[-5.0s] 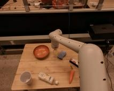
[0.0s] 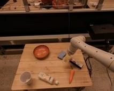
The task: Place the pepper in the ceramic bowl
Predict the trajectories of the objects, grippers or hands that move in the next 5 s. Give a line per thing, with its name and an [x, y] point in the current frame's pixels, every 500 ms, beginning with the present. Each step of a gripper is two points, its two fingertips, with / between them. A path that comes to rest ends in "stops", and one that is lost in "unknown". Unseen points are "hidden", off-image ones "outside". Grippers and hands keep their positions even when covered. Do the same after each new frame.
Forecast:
robot's right gripper: [65, 60]/[69, 51] [67, 62]/[71, 53] [67, 64]/[72, 55] [68, 66]/[73, 57] [68, 68]/[73, 59] [69, 70]/[73, 60] [68, 71]/[72, 61] [68, 73]/[72, 62] [68, 74]/[72, 63] [68, 74]/[72, 63] [68, 75]/[72, 64]

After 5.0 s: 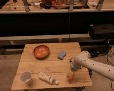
robot's right gripper: [68, 75]/[72, 64] [68, 75]/[71, 64] [68, 76]/[71, 65] [68, 76]/[71, 65] [67, 77]/[71, 65] [67, 77]/[71, 66] stops

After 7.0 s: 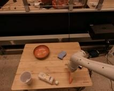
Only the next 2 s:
robot's right gripper: [72, 77]/[65, 65] [72, 77]/[66, 65] [74, 76]/[64, 68] [73, 75]/[63, 68] [70, 73]/[65, 69]

